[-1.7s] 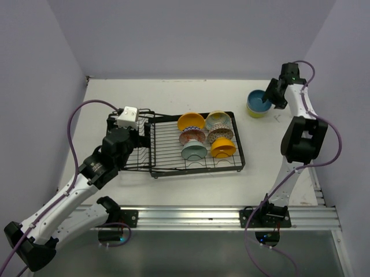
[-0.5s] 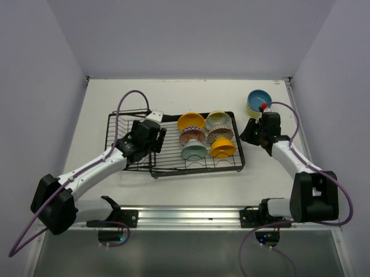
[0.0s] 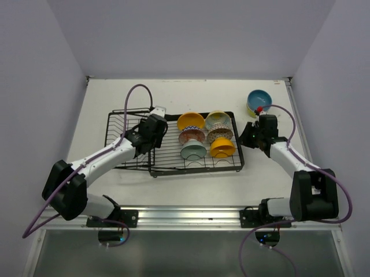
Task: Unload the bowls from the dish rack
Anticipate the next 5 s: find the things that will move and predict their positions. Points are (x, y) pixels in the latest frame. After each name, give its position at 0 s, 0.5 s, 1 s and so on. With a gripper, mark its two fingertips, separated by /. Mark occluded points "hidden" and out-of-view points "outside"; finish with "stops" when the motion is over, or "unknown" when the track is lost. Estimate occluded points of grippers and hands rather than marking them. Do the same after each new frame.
black wire dish rack: (173, 142) (163, 136) (156, 134) (154, 133) stops
yellow bowl: (223, 148) (212, 142) (204, 140) (203, 140) (203, 140) hidden hidden hidden (203, 140) stops
pale green bowl: (193, 150) (184, 144) (176, 142) (175, 142) stops
red and blue patterned bowl: (191, 136) (182, 130) (175, 128) (173, 128) stops
yellow bowl: (191, 122) (182, 116) (175, 114) (173, 114) hidden hidden hidden (173, 114) stops
brown patterned bowl: (220, 134) (210, 128) (203, 126) (201, 126) (201, 126) (201, 126) (201, 126) (201, 126) (201, 126) (201, 127) (200, 129)
pale bowl with yellow rim: (218, 121) (208, 115) (201, 113) stops
robot's left gripper: (144, 136)/(155, 139) (135, 121)/(146, 122) (124, 107)/(142, 107) (139, 92)/(158, 95) (165, 100)/(182, 109) (186, 119)/(199, 134) (193, 130)/(203, 145) (197, 131)/(203, 142) (200, 136)/(202, 139) (196, 136)/(197, 138) (195, 137)/(195, 138)
robot's right gripper: (238, 140)/(240, 141) (227, 136)/(229, 136) (218, 133)/(220, 133) (216, 127)/(228, 129) (230, 131)/(242, 135) (234, 133)/(246, 136) stops

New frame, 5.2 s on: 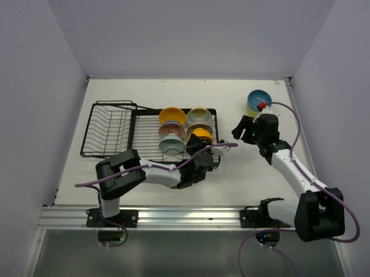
yellow bowl: (201, 138) (203, 137) (211, 131) (203, 129) (208, 132) (213, 135) (219, 139) (224, 126) (252, 97) (259, 98) (260, 99)
robot's left gripper: (194, 134)/(195, 134) (197, 132)/(198, 133) (204, 129)/(204, 130) (192, 121)/(193, 122) (196, 127)/(197, 127) (201, 131)/(202, 131) (201, 134)/(213, 141) (174, 120)/(193, 130) (145, 123)/(166, 132) stops
robot's right gripper: (233, 131)/(245, 134) (233, 131)/(245, 134) (234, 132)/(246, 135) (233, 130)/(244, 130) (221, 136)/(230, 134) (222, 137)/(227, 136) (229, 139)/(229, 139) (234, 131)/(235, 131) (267, 99)/(267, 99) (271, 105)/(272, 105) (265, 98)/(274, 103)

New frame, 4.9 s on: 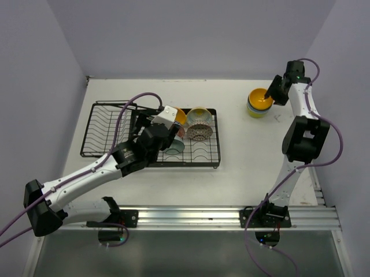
robot's left gripper: (145, 121)/(166, 129) (146, 121)/(167, 131) (155, 125)/(175, 136) (163, 134)/(173, 143) (168, 138)/(174, 145) (168, 137)/(171, 140) (167, 137)/(169, 138) (163, 140)/(164, 141) (158, 144)/(159, 144) (157, 143)/(157, 143) (161, 138)/(161, 138)
robot's right gripper: (266, 98)/(274, 103) (264, 97)/(276, 104) (255, 116)/(267, 123) (247, 129)/(256, 135) stops

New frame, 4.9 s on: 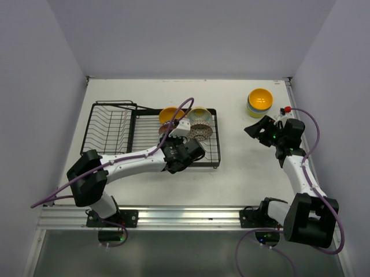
pale green bowl: (169, 143) hidden (180, 141) (184, 141) (186, 143) (217, 129) (246, 134) (251, 139) stops
robot's left gripper: (161, 138)/(161, 138) (163, 133)/(163, 133) (169, 132)/(169, 132) (174, 130)/(174, 130) (170, 131)/(178, 133) (148, 115)/(172, 122) (125, 120)/(150, 124) (120, 119)/(145, 121) (120, 119)/(146, 122) (132, 119)/(156, 124) (155, 113)/(172, 127)
robot's right gripper: (245, 129)/(254, 134) (242, 128)/(250, 132) (205, 143)/(213, 141) (190, 143)/(199, 142) (192, 141)/(193, 141) (220, 131)/(220, 131) (258, 138)/(258, 138) (258, 147)/(258, 148) (251, 141)/(261, 149) (255, 127)/(268, 136) (250, 127)/(262, 136)

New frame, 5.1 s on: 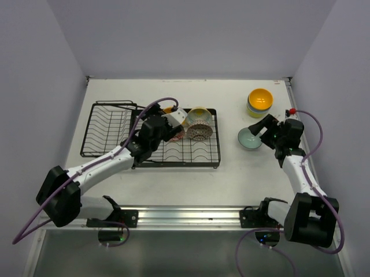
red and blue patterned bowl: (172, 131) hidden (172, 131) (172, 131) (172, 131) (170, 130) (168, 128) (170, 124) (175, 117) (178, 127) (180, 134)
robot's left gripper: (154, 110)/(169, 125) (165, 116)/(175, 132) (168, 119)/(174, 130) (170, 121)/(172, 124) (169, 125)/(169, 125) (165, 127)/(165, 127) (159, 126)/(159, 126) (164, 120)/(164, 121) (161, 114)/(161, 114) (167, 123)/(167, 123) (170, 130)/(170, 130)
robot's right gripper: (250, 127)/(261, 136) (249, 127)/(260, 136) (249, 127)/(260, 136) (249, 127)/(260, 136) (249, 127)/(260, 136) (249, 128)/(260, 137) (249, 128)/(260, 137) (249, 128)/(260, 137) (242, 125)/(253, 130) (196, 133)/(209, 126) (189, 133)/(203, 128)

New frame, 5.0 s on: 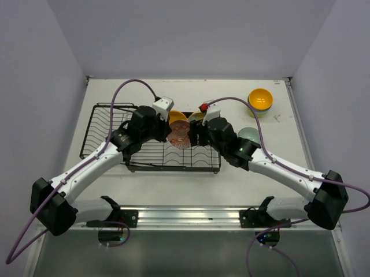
red and blue patterned bowl: (180, 134) (191, 132) (215, 128) (252, 128) (249, 135) stops
robot's left gripper: (170, 130)/(170, 130) (173, 128)/(178, 131) (161, 120)/(177, 129) (156, 119)/(173, 127) (157, 120)/(175, 129) (157, 121)/(175, 130) (157, 121)/(176, 131) (158, 122)/(176, 131) (158, 122)/(177, 132) (159, 122)/(177, 132) (162, 126)/(180, 137)
robot's right gripper: (189, 133)/(203, 128) (198, 130)/(199, 130) (232, 124)/(233, 125) (262, 134)/(263, 135) (256, 141)/(257, 141) (255, 141)/(258, 142) (253, 139)/(261, 143) (256, 136)/(266, 141) (262, 137)/(265, 139) (262, 140)/(263, 141) (257, 136)/(268, 141)

